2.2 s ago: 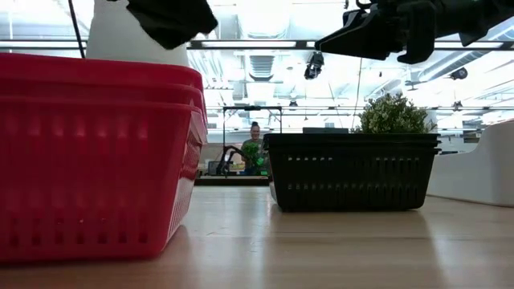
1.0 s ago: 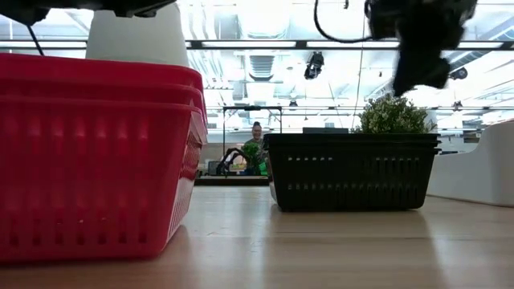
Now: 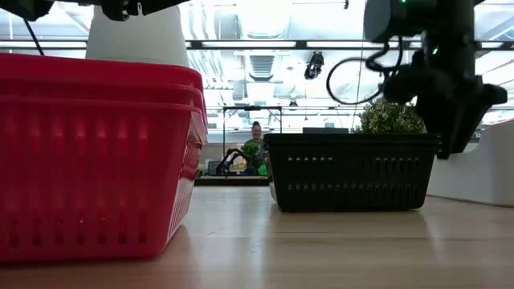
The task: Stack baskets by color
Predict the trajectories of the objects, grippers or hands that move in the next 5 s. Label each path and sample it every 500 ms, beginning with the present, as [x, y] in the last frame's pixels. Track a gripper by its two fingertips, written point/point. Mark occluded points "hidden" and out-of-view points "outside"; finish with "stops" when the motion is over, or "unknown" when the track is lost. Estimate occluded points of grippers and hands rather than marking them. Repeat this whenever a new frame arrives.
white plastic basket: [479, 164] [479, 164] [448, 125] [328, 97] [246, 114] [246, 137] [247, 143] [249, 135] [247, 139] [243, 150] [239, 161]
robot's left gripper: outside outside [194, 2]/[194, 2] outside outside outside outside [174, 59]/[169, 58] [181, 67]/[185, 53] [179, 57]/[180, 47] [170, 33]/[166, 19]
robot's right gripper: [444, 162]/[454, 161] [452, 192]/[453, 192] [428, 149]/[428, 149] [300, 84]/[300, 84] [234, 135]/[234, 135] [236, 151]/[236, 151] [246, 144]/[246, 144] [246, 142]/[246, 142] [244, 139]/[244, 139] [240, 143]/[240, 143] [242, 170]/[242, 169]

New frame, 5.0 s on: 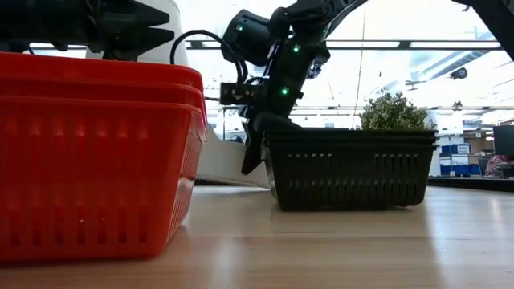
white plastic basket: [239, 161] [239, 169] [239, 169] [239, 169] [239, 169] [211, 153] [164, 128] [116, 103] hidden hidden hidden
robot's left gripper: [170, 33]/[166, 19] [170, 35]/[166, 22] [196, 33]/[195, 23] [231, 100]/[233, 100] [245, 154]/[248, 157] [247, 167]/[247, 168] [209, 105]/[209, 105] [125, 79]/[125, 79] [111, 92]/[111, 92] [113, 106]/[113, 106] [113, 114]/[113, 114]
robot's right gripper: [242, 170]/[242, 169] [243, 164]/[243, 162] [281, 113]/[280, 113] [307, 61]/[305, 62] [319, 57]/[317, 59] [320, 59]/[318, 61] stops

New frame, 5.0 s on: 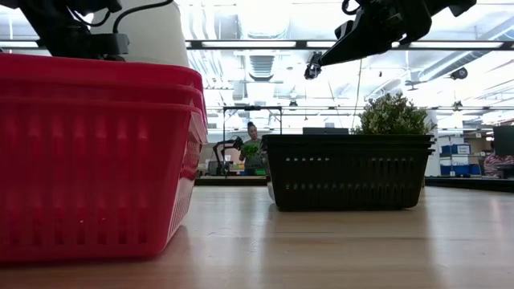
robot's left gripper: [113, 114]/[113, 114] [114, 112]/[111, 114] [149, 84]/[147, 85] [153, 88]/[153, 89] [141, 93]/[142, 93] [152, 100]/[152, 101] [152, 100]/[152, 100] [144, 109]/[144, 109] [145, 113]/[144, 115] [145, 102]/[145, 102] [141, 114]/[140, 115]

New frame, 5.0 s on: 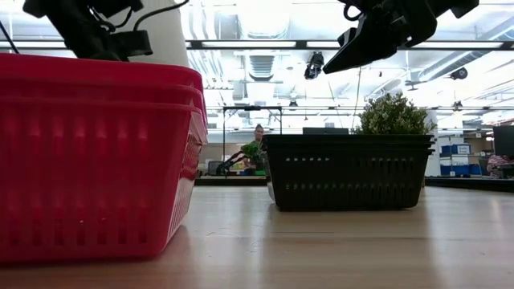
robot's left gripper: [141, 113]/[140, 113] [166, 78]/[161, 76] [139, 70]/[131, 66] [129, 66]/[121, 63] [129, 64]/[121, 61] [131, 66]/[124, 63] [132, 67]/[125, 64] [133, 73]/[126, 70] stops
robot's right gripper: [326, 68]/[323, 70] [326, 74]/[322, 75] [346, 83]/[343, 84] [381, 73]/[378, 74] [398, 71]/[395, 72] [406, 60]/[402, 60] [406, 60]/[402, 62] [407, 86]/[403, 87] stops

